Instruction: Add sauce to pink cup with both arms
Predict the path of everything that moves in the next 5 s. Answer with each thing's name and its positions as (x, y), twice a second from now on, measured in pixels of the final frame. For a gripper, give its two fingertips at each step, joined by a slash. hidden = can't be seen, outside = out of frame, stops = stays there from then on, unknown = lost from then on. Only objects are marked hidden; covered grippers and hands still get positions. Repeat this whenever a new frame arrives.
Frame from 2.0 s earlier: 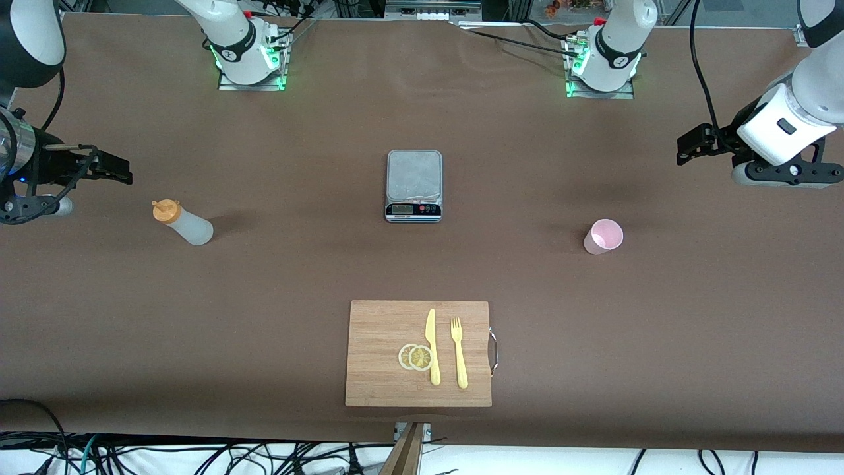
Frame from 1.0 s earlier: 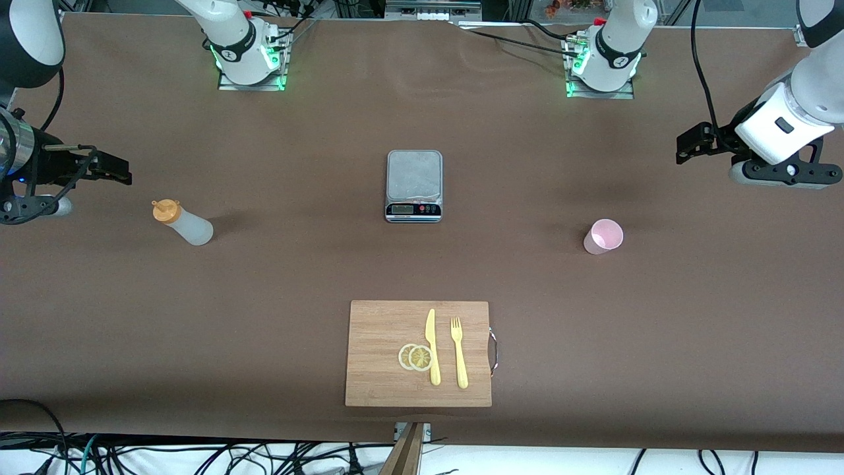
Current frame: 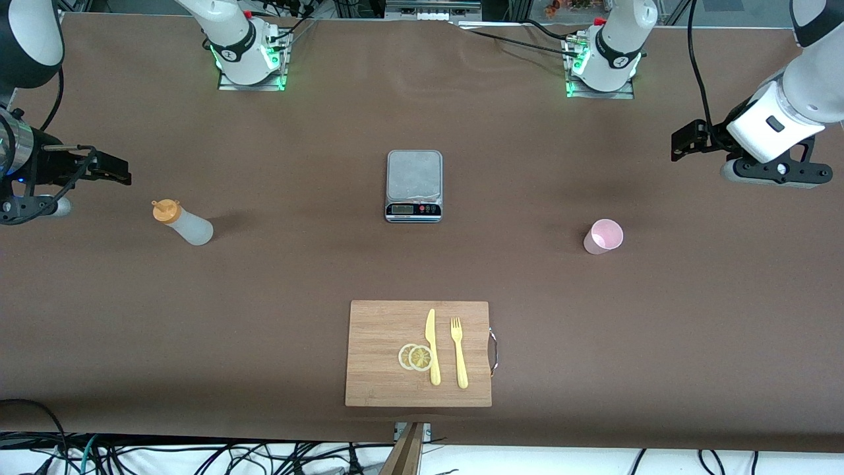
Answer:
pink cup: (604, 236) (604, 236) (604, 236) (604, 236) (604, 236) (604, 236) (604, 234) (588, 229) (552, 220) hidden hidden
robot's left gripper: (675, 155)/(726, 160) (673, 155)/(724, 160) (675, 155)/(726, 159) (648, 184)/(693, 193) (624, 230)/(662, 238) (613, 229)/(648, 238) (613, 234)/(630, 239) (620, 239)/(622, 239) (593, 230)/(595, 231) (488, 188)/(489, 188) (433, 159)/(435, 159)

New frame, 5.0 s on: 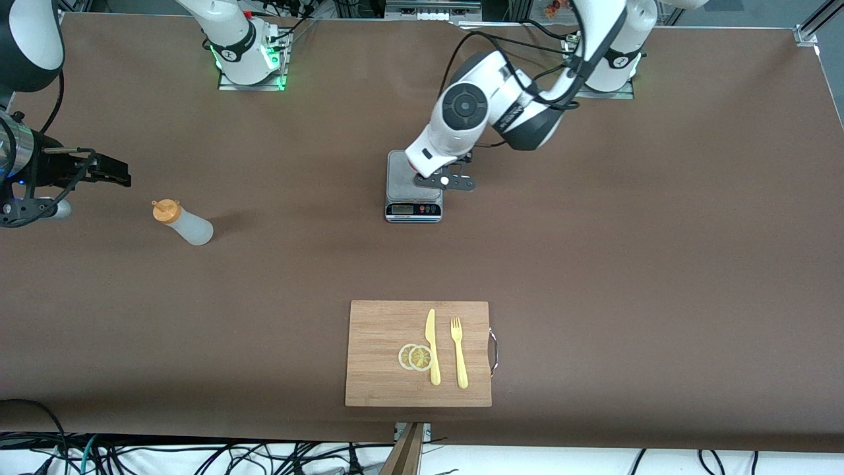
robot's left gripper: (436, 160)/(438, 160) (426, 163)/(427, 163) (417, 164)/(437, 165) (424, 142)/(463, 144) (500, 144)/(546, 143) (610, 171)/(656, 173) (687, 171)/(741, 169) (687, 168)/(740, 166) (681, 164)/(733, 164) stops
robot's right gripper: (74, 185)/(126, 182) (74, 185)/(126, 182) (73, 185)/(125, 182) (53, 186)/(103, 180) (38, 192)/(81, 178) (64, 201)/(81, 175) (126, 217)/(125, 187) (162, 224)/(157, 193) (165, 226)/(161, 192) (161, 232)/(163, 197) (167, 237)/(169, 202)

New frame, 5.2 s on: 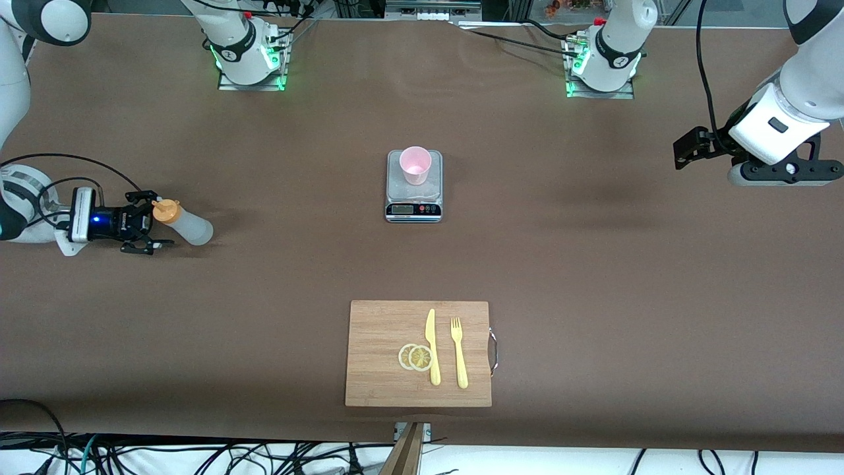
sauce bottle with orange cap: (185, 223) (187, 224) (188, 225) (188, 227) (186, 229) (182, 234) (183, 239) (216, 239) (269, 235) (310, 225) (337, 215)
robot's right gripper: (173, 240)/(175, 205) (188, 246)/(189, 211) (199, 245)/(199, 212) (207, 237)/(207, 218) (207, 235)/(207, 220) (202, 239)/(202, 228) (204, 247)/(203, 235) (230, 243)/(228, 230) (281, 242)/(279, 229) (324, 232)/(320, 220) (342, 223)/(339, 211)

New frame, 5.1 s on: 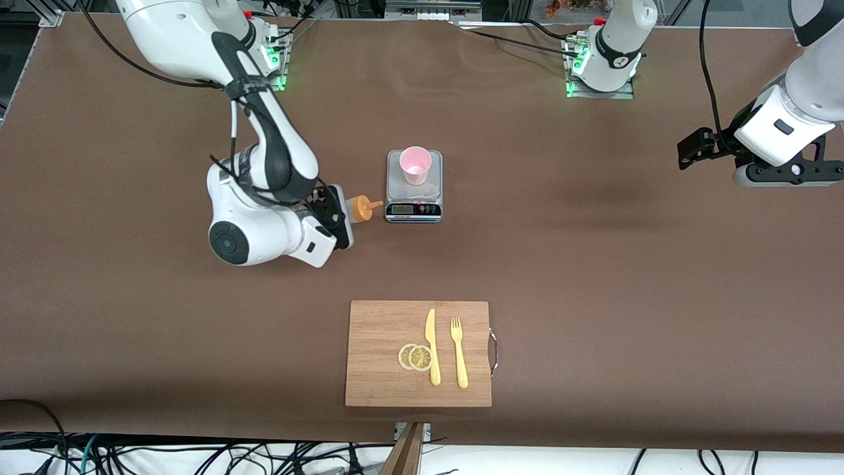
sauce bottle with orange cap: (342, 212) (362, 198) (365, 189) (366, 182) (368, 179) (368, 176) (367, 172) (367, 169) stops
robot's right gripper: (345, 221)/(342, 208) (357, 205)/(355, 192) (358, 196)/(356, 184) (355, 191)/(353, 179) (359, 186)/(358, 174) (356, 183)/(355, 171) (356, 179)/(355, 167) stops

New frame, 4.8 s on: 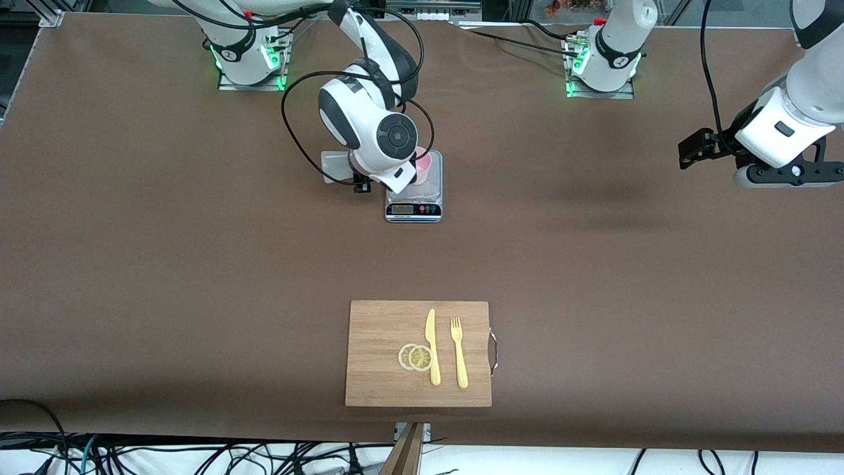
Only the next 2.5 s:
sauce bottle with orange cap: (368, 165) (370, 167) (371, 169) (367, 172) (351, 182) (342, 187)
robot's right gripper: (354, 174)/(352, 162) (357, 179)/(356, 167) (360, 181)/(359, 169) (360, 182)/(358, 170) (354, 193)/(351, 181) (328, 212)/(325, 200)

